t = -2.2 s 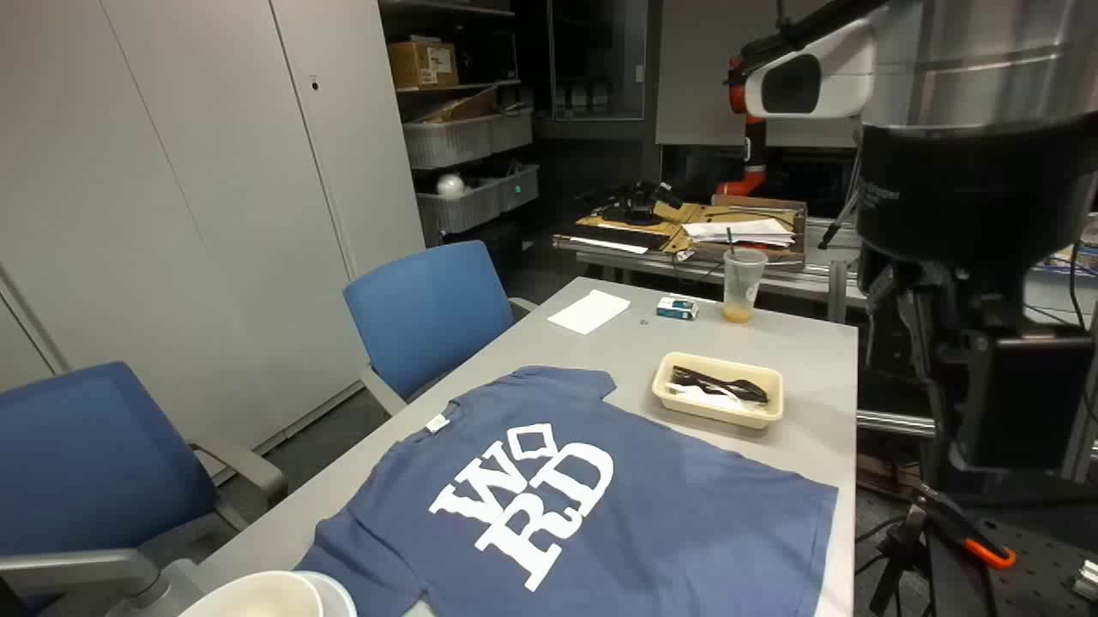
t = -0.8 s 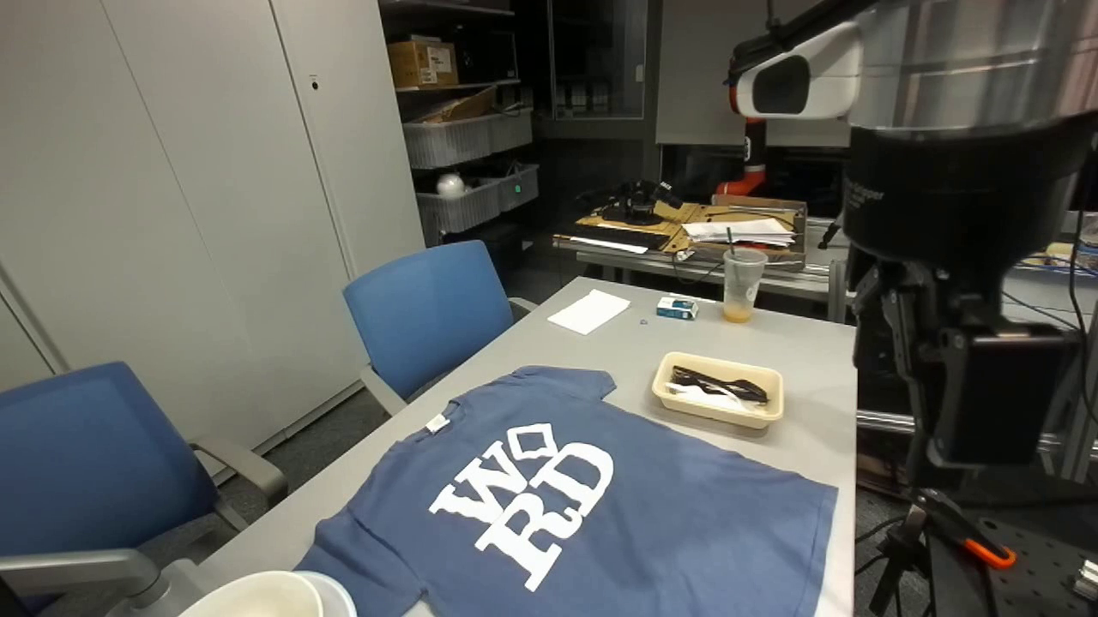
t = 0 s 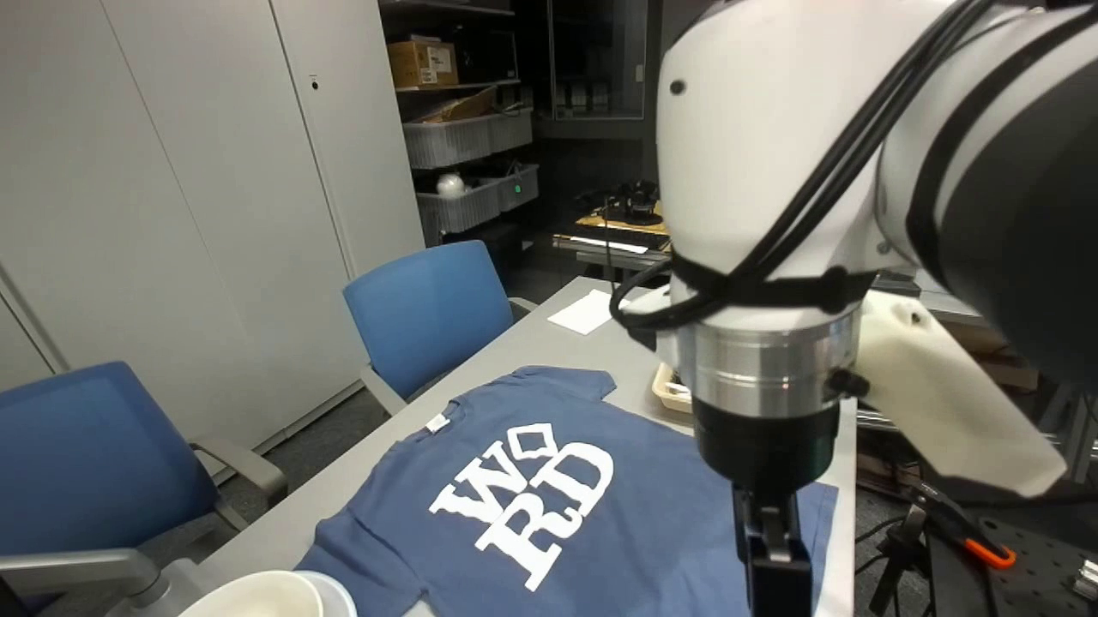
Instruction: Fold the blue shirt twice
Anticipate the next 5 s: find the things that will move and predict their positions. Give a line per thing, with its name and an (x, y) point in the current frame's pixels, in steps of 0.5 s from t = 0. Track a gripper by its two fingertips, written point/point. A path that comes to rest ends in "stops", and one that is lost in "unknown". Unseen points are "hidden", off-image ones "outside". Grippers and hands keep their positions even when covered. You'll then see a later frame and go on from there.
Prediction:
gripper: (750, 509)/outside (746, 543)/outside (725, 602)/outside outside outside outside outside outside outside (684, 545)/(684, 545) (578, 429)/(578, 429)

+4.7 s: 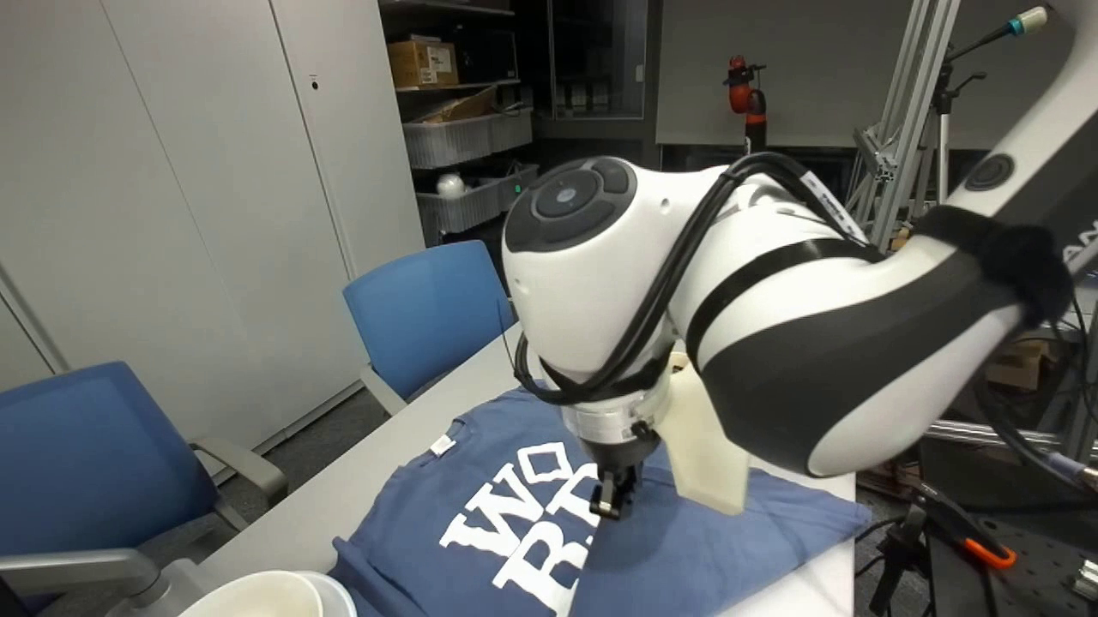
blue T-shirt with white print: (575, 518) (540, 511) (516, 511) (497, 513) (486, 512) stops
gripper: (630, 483)/(630, 483) (540, 400)/(540, 400) (454, 402)/(454, 402) (378, 451)/(378, 451) (352, 492)/(333, 516) (436, 495)/(397, 558) (537, 461)/(502, 522) (603, 421)/(569, 475) (610, 419)/(576, 473) (622, 363)/(601, 405) (588, 354)/(576, 392)

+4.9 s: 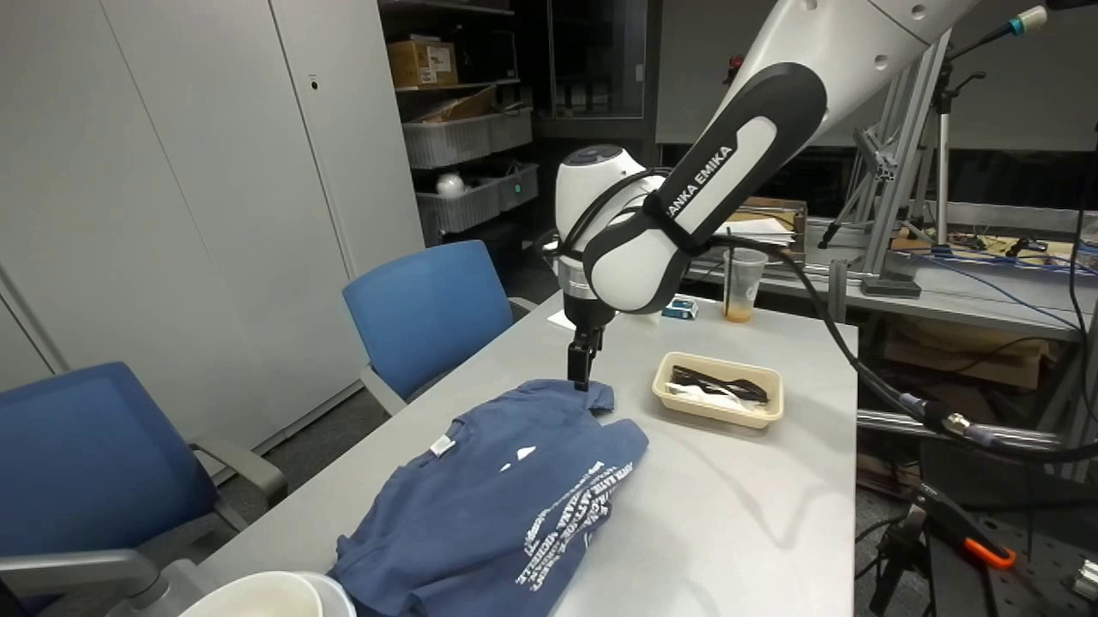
gripper: (596, 349)/(584, 387) (583, 359)/(572, 397) (579, 374)/(573, 413) (581, 382)/(577, 420) (573, 395)/(570, 427) (572, 404)/(568, 434) (570, 411)/(568, 427) (566, 415)/(566, 415) (562, 400)/(562, 401) (538, 336)/(538, 337) (520, 330)/(520, 330)

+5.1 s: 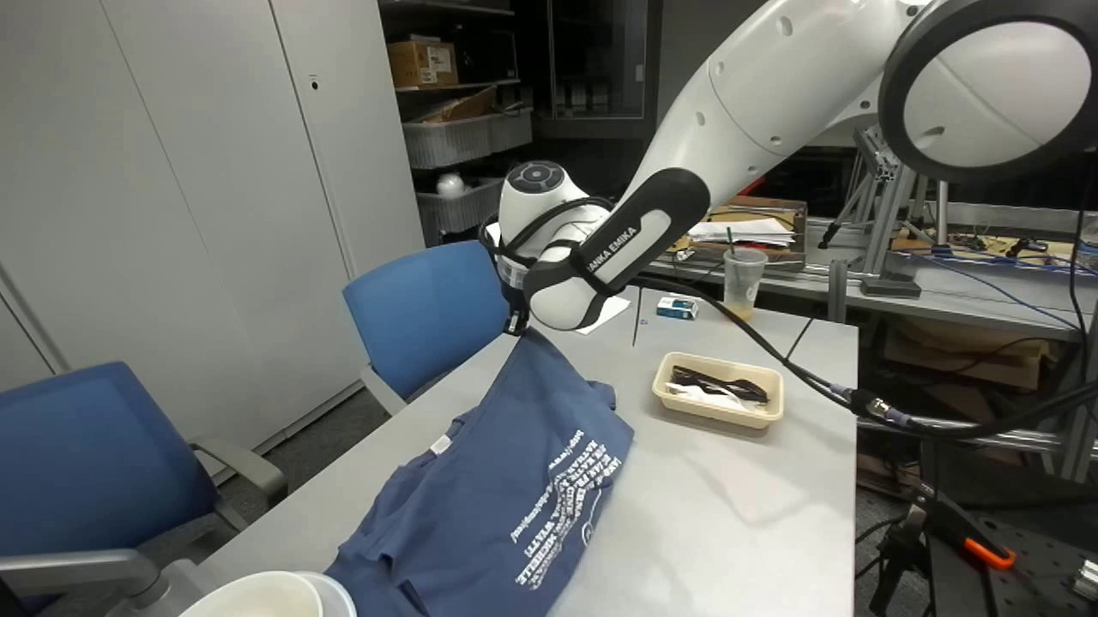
blue T-shirt with white print: (491, 494) (491, 504) (491, 506) (491, 506) (491, 506) (491, 506) (492, 507) (500, 514) (514, 524) (547, 537) (590, 545)
gripper: (520, 331)/(520, 331) (527, 322)/(519, 341) (504, 342)/(481, 379) (488, 415)/(459, 450) (524, 453)/(498, 490) (533, 447)/(511, 488) (536, 470)/(517, 514) (539, 473)/(520, 518) (564, 498)/(546, 546) (599, 515)/(583, 568) (636, 535)/(624, 593)

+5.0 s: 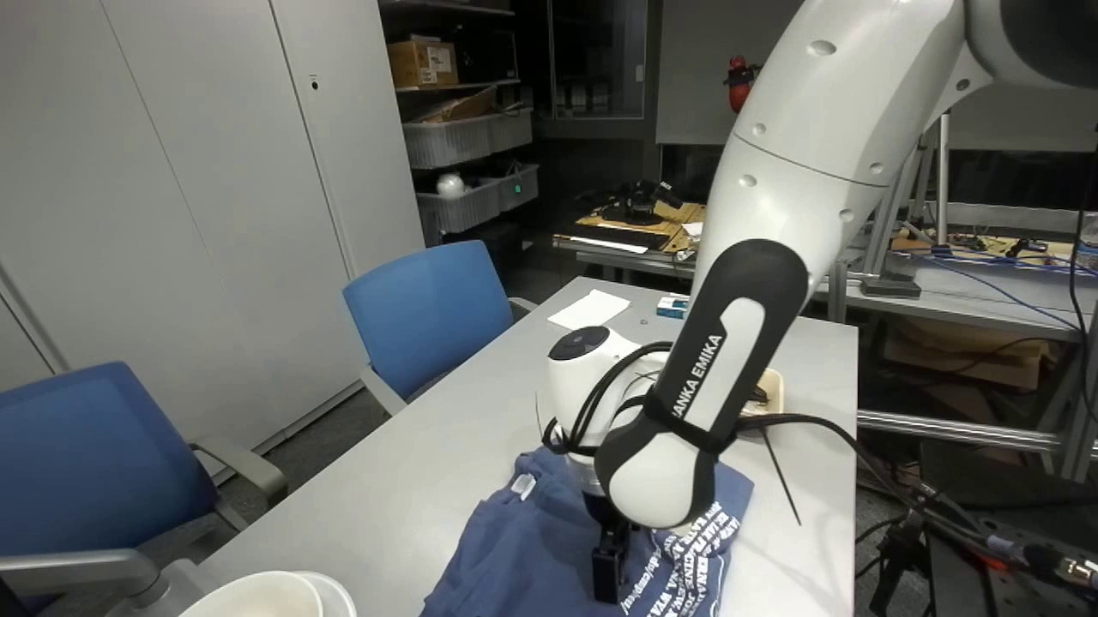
blue T-shirt with white print: (590, 545) (590, 545) (590, 545) (590, 545) (590, 545) (590, 545) (590, 545) (588, 544) (577, 538) (567, 532) (580, 523)
gripper: (636, 535)/(624, 593) (632, 501)/(622, 562) (586, 453)/(577, 517) (530, 493)/(524, 565) (486, 549)/outside (474, 576)/outside (478, 588)/outside (469, 602)/outside (460, 611)/outside (428, 572)/(427, 579) (469, 507)/(467, 513)

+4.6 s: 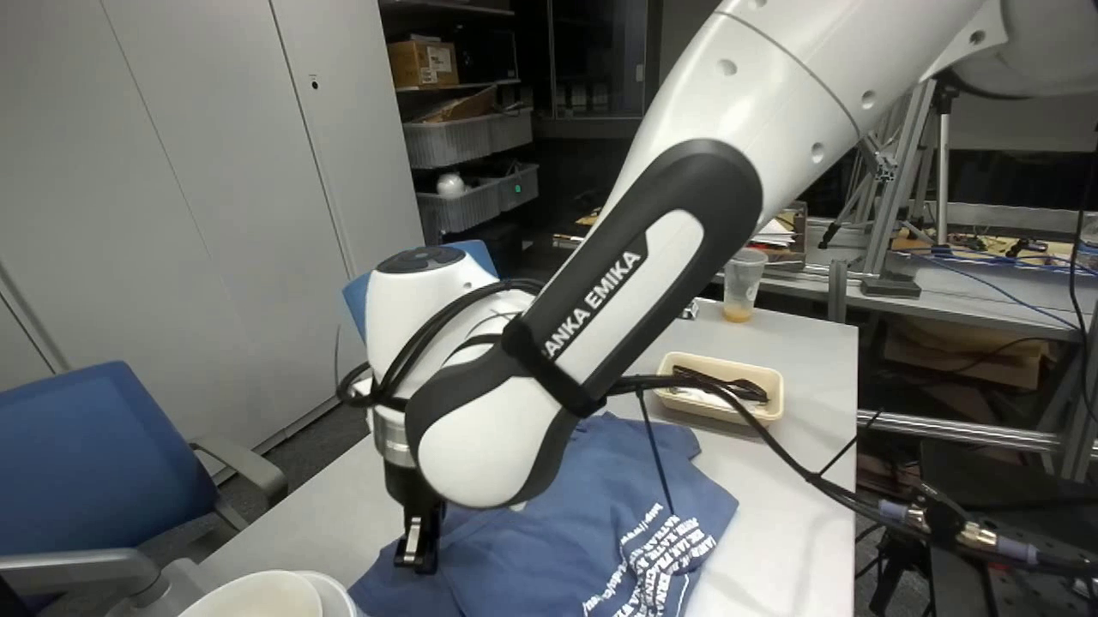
blue T-shirt with white print: (564, 531) (584, 521) (604, 510) (623, 500) stops
gripper: (430, 559)/(428, 566) (483, 493)/(481, 498) (565, 407)/(564, 411) (620, 385)/(617, 402) (612, 384)/(604, 428) (566, 422)/(554, 475) (543, 474)/(531, 529) (532, 508)/(521, 558) (537, 523)/(528, 557) (534, 529)/(533, 532) (541, 518)/(540, 521)

